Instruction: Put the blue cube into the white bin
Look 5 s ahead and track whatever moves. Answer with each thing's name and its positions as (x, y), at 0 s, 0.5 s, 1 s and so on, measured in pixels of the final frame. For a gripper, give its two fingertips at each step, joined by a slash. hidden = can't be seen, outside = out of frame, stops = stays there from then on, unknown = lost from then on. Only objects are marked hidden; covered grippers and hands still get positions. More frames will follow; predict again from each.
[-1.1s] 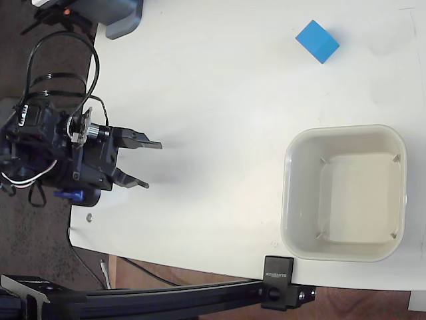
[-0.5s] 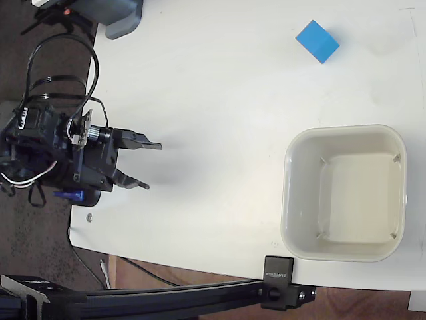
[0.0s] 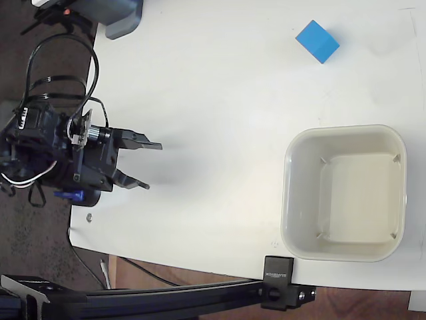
blue cube: (317, 41) (317, 41) (317, 41) (317, 41) (317, 41) (317, 41) (317, 41) (317, 41) (317, 41) (317, 42) (316, 53)
black gripper: (162, 147)/(149, 187) (158, 144)/(146, 185) (180, 99)/(175, 139) (239, 42)/(239, 80) (276, 17)/(263, 60) (296, 6)/(275, 48) (312, 9)/(290, 49) (320, 15)/(299, 53) (327, 20)/(307, 56) (330, 27)/(315, 58) (329, 41)/(316, 70)

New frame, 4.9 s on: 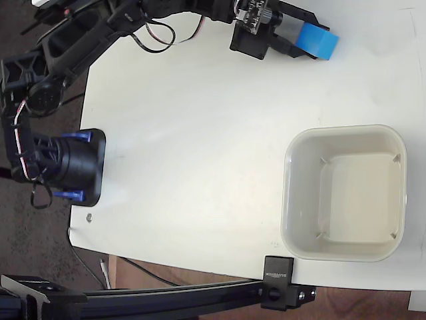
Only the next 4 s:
blue cube: (317, 41) (315, 100) (313, 158) (325, 192) (363, 185) (379, 182) stops
black gripper: (329, 29)/(316, 57) (330, 85)/(315, 120) (330, 141)/(314, 182) (320, 173)/(302, 219) (238, 166)/(212, 215) (163, 147)/(143, 191) (158, 146)/(143, 186) (162, 143)/(148, 183) (162, 143)/(148, 183)

